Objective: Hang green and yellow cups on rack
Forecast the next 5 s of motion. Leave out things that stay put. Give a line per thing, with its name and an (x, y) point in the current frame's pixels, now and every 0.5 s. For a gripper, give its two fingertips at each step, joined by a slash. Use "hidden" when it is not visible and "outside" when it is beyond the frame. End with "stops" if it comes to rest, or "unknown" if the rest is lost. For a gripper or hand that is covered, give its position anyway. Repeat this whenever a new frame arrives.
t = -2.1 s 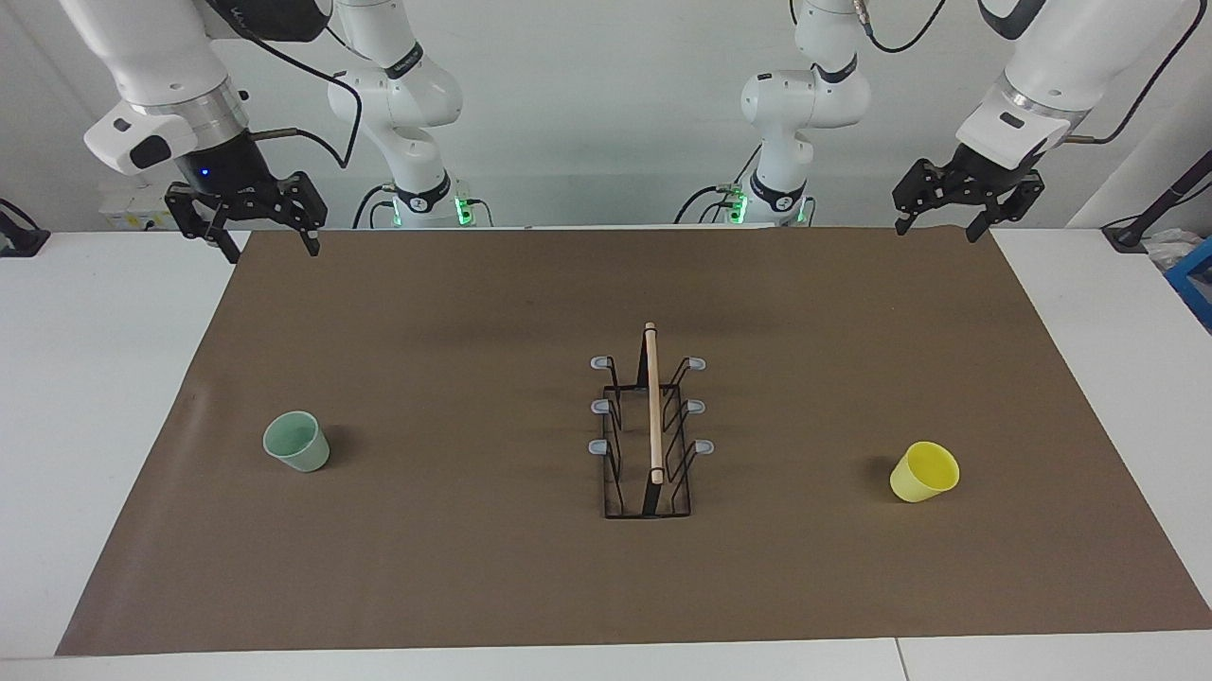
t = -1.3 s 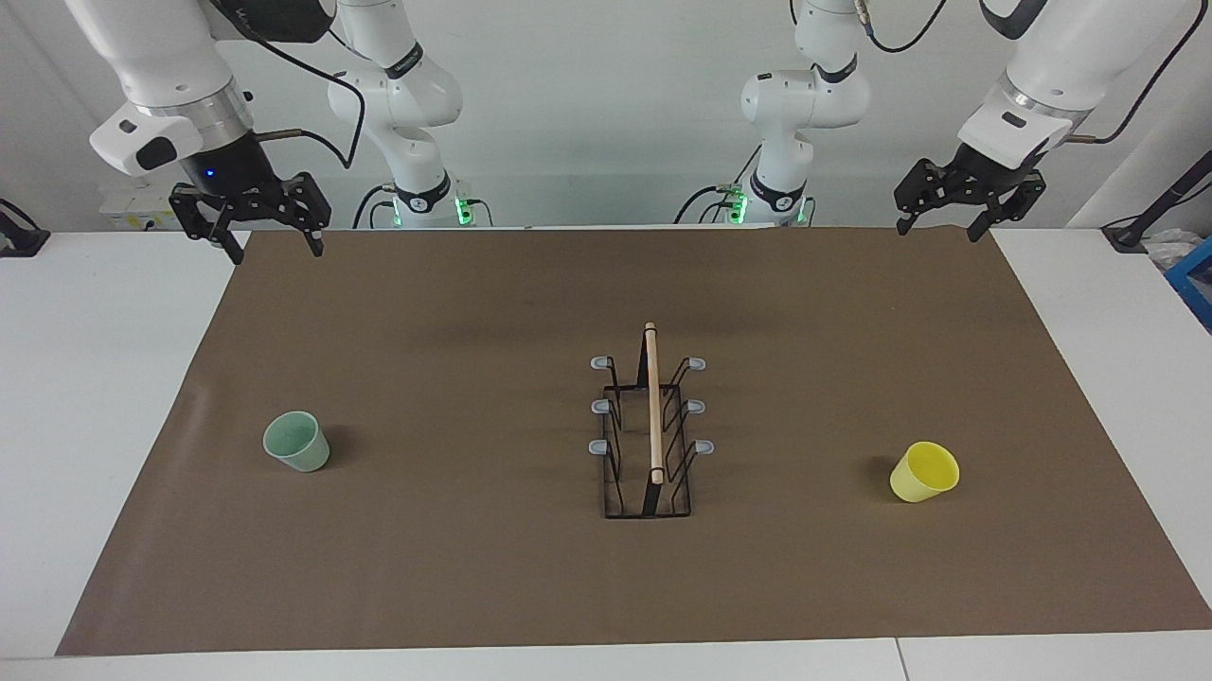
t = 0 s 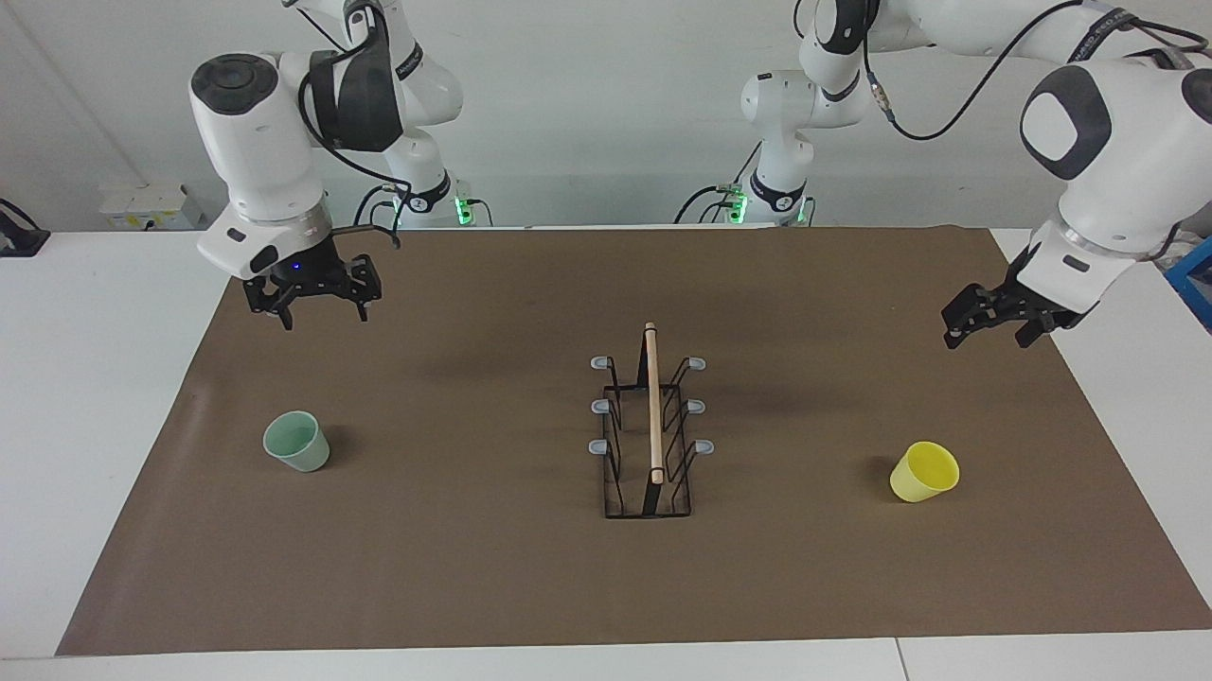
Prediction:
robot's left gripper: (954, 345)/(1020, 343) (951, 411)/(1003, 397) (965, 468)/(981, 427) (1004, 497)/(978, 445) (1001, 502)/(964, 450) (962, 481)/(926, 433) (953, 488)/(908, 446) (948, 499)/(900, 459) (937, 501)/(889, 461) (922, 500)/(883, 466) (936, 499)/(897, 469)
robot's right gripper: (293, 325)/(362, 318) (302, 347)/(368, 335) (296, 349)/(359, 331) (300, 348)/(362, 330) (300, 355)/(350, 326) (297, 368)/(337, 334) (307, 385)/(344, 348) (335, 401)/(366, 364) (349, 421)/(375, 384) (352, 434)/(373, 396) (350, 442)/(365, 402)

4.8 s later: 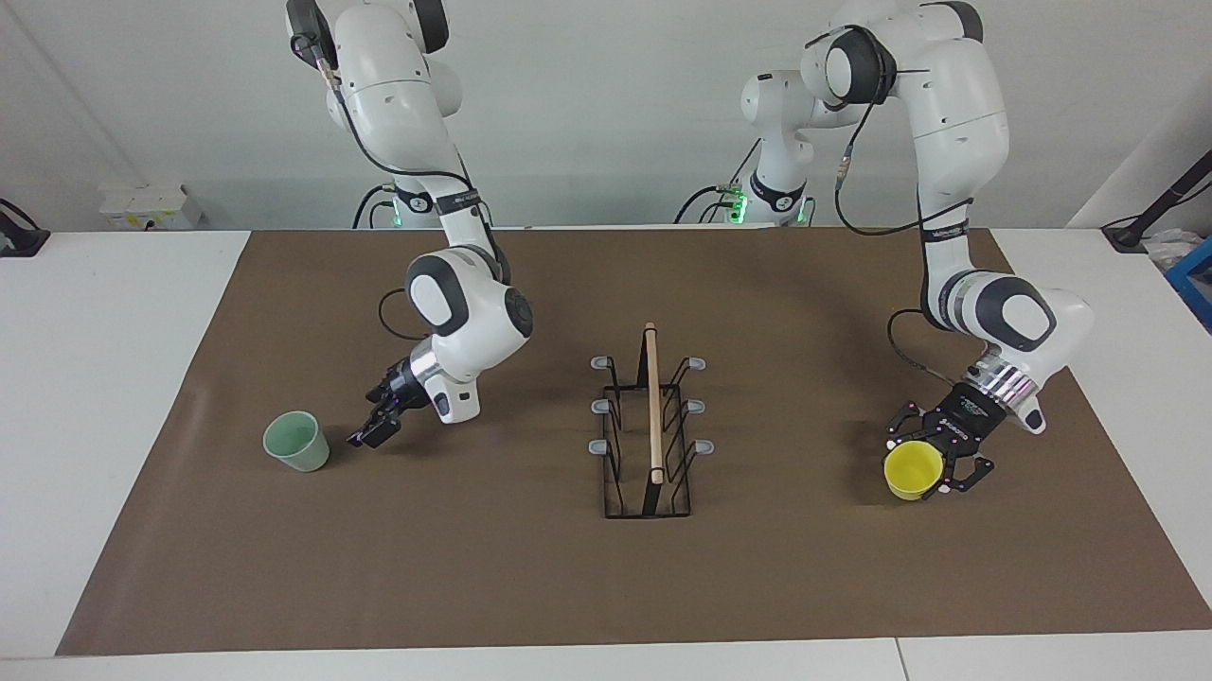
yellow cup: (913, 469) (937, 463) (953, 440) (927, 401) (897, 359) (811, 348) (766, 343) (738, 348) (714, 357) (706, 362) (703, 361)
robot's left gripper: (926, 499)/(889, 468) (954, 494)/(914, 464) (974, 472)/(937, 440) (960, 437)/(935, 408) (897, 383)/(890, 361) (802, 362)/(816, 352) (748, 354)/(780, 349) (717, 356)/(755, 356) (693, 366)/(731, 369) (680, 370)/(718, 376) (680, 370)/(717, 378)
robot's right gripper: (352, 442)/(369, 402) (335, 446)/(346, 405) (332, 457)/(339, 416) (344, 466)/(344, 425) (348, 469)/(341, 428) (349, 468)/(339, 427) (343, 465)/(333, 423) (330, 462)/(320, 419) (326, 460)/(316, 417) (312, 462)/(303, 418) (304, 464)/(294, 420)

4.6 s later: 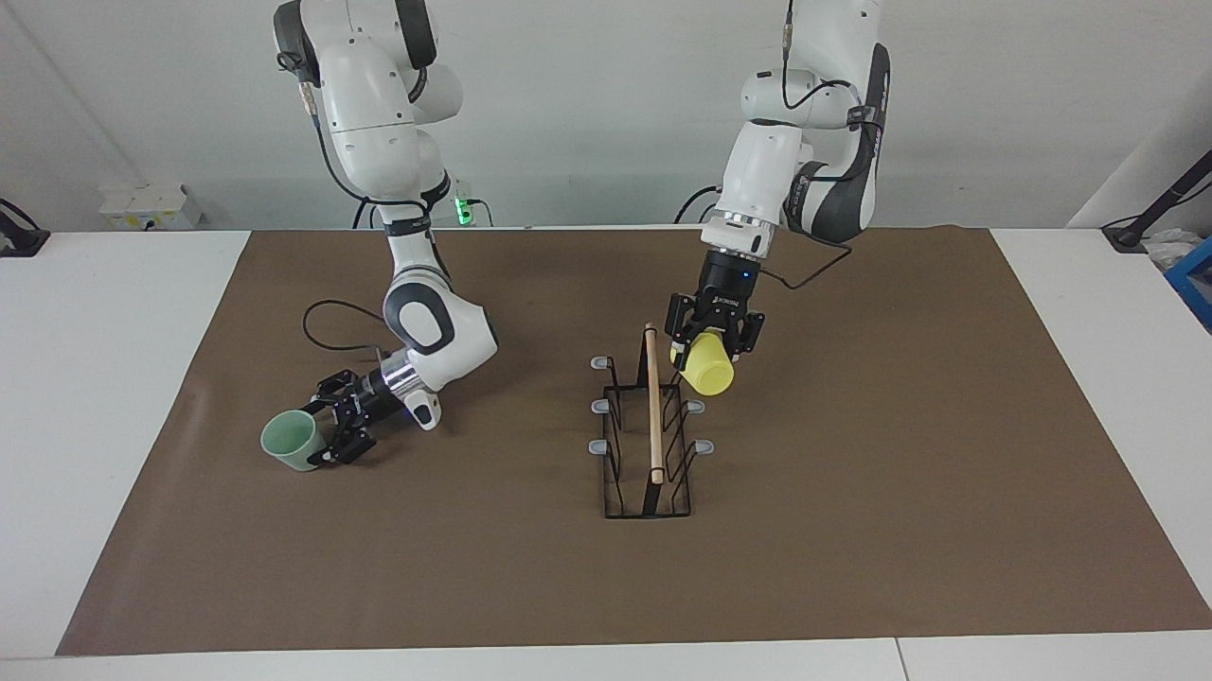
green cup: (294, 439) (294, 439) (294, 439) (292, 439) (287, 439) (285, 439) (285, 439) (286, 438) (280, 431) (283, 419) (305, 405)
robot's left gripper: (681, 370)/(718, 377) (679, 368)/(716, 377) (675, 366)/(711, 375) (668, 363)/(703, 372) (664, 362)/(708, 370) (665, 361)/(714, 368) (690, 371)/(744, 371) (748, 387)/(807, 380) (821, 363)/(886, 362) (872, 313)/(937, 317) (891, 278)/(957, 285)
robot's right gripper: (311, 462)/(301, 418) (304, 465)/(294, 421) (295, 470)/(283, 426) (292, 473)/(280, 429) (289, 474)/(276, 432) (284, 471)/(274, 439) (283, 471)/(274, 442) (284, 472)/(277, 443) (284, 466)/(279, 436) (275, 450)/(276, 420) (296, 435)/(303, 405)

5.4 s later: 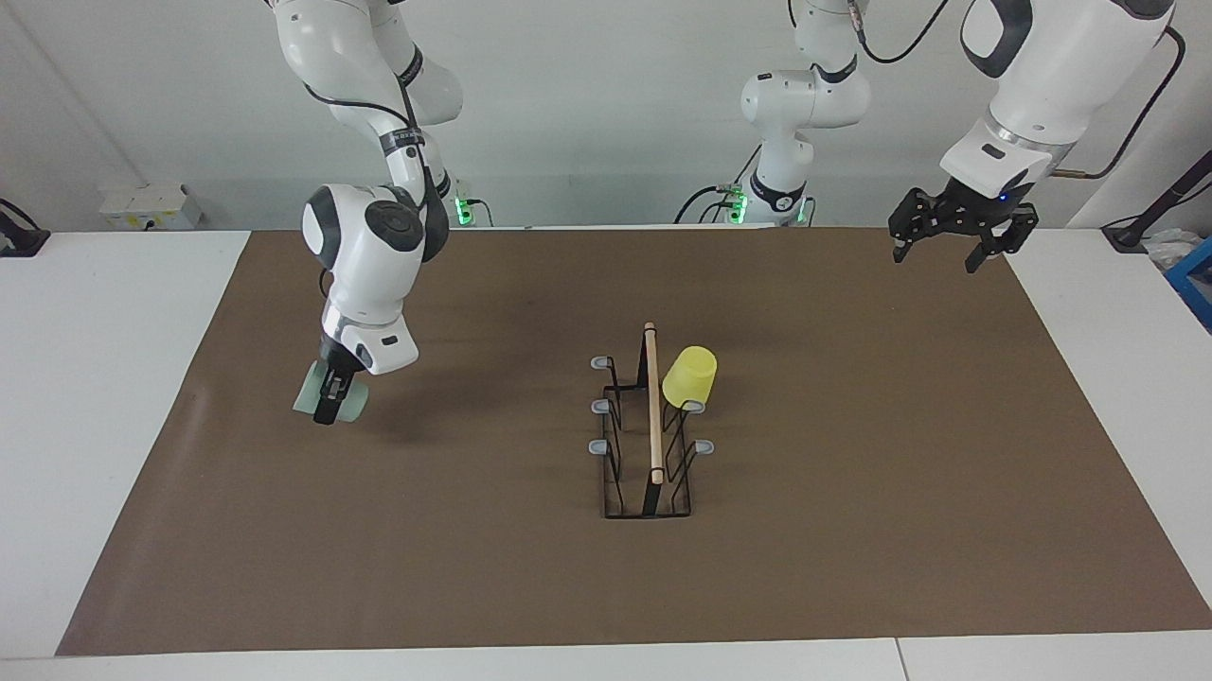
green cup: (331, 393) (380, 375) (414, 359) (453, 340) (494, 328) (546, 317) (587, 323) (604, 335) (608, 346) stops
robot's right gripper: (322, 422)/(333, 393) (373, 405)/(387, 376) (403, 387)/(420, 359) (454, 369)/(473, 339) (487, 360)/(507, 328) (548, 350)/(569, 317) (577, 356)/(599, 324) (607, 368)/(629, 337) (608, 378)/(630, 348) stops

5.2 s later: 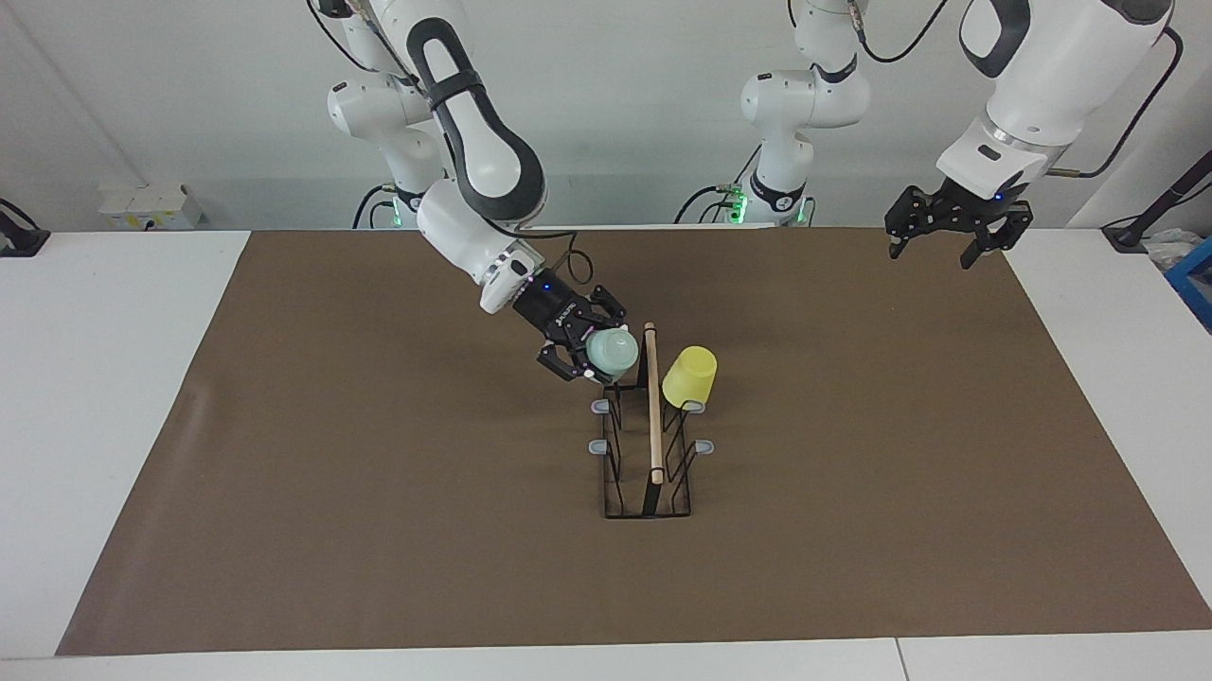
green cup: (610, 352) (595, 361) (590, 364) (585, 367) (569, 371) (563, 355) (581, 343) (596, 344) (604, 347) stops
robot's right gripper: (611, 383)/(634, 353) (595, 392)/(619, 362) (586, 397)/(610, 367) (588, 395)/(611, 366) (571, 398)/(595, 369) (567, 381)/(591, 351) (583, 372)/(607, 340) (596, 374)/(620, 343) (608, 374)/(631, 342) (611, 379)/(633, 347) (614, 382)/(635, 351)

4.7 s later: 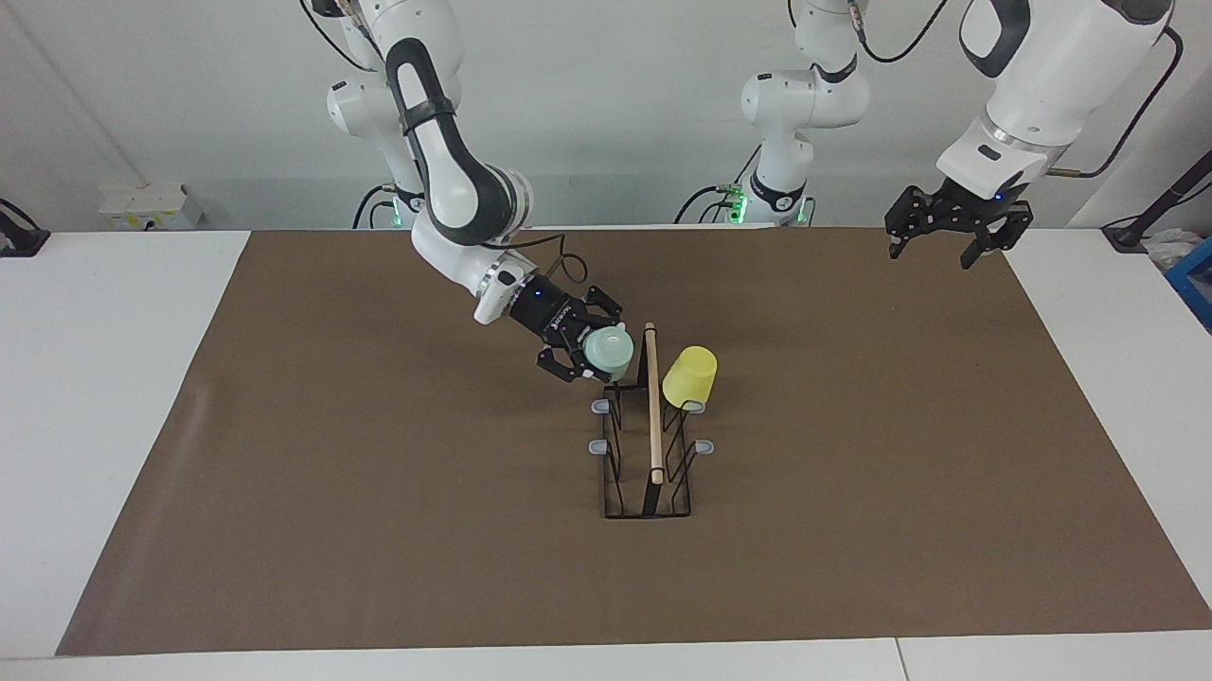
green cup: (608, 352) (608, 354) (609, 373) stops
robot's right gripper: (612, 380)/(634, 348) (613, 383)/(635, 350) (603, 386)/(635, 340) (599, 389)/(631, 343) (575, 394)/(612, 351) (550, 397)/(586, 356) (526, 406)/(554, 369) (485, 416)/(504, 381) (431, 408)/(438, 378) (364, 387)/(357, 355) (334, 343)/(323, 304)

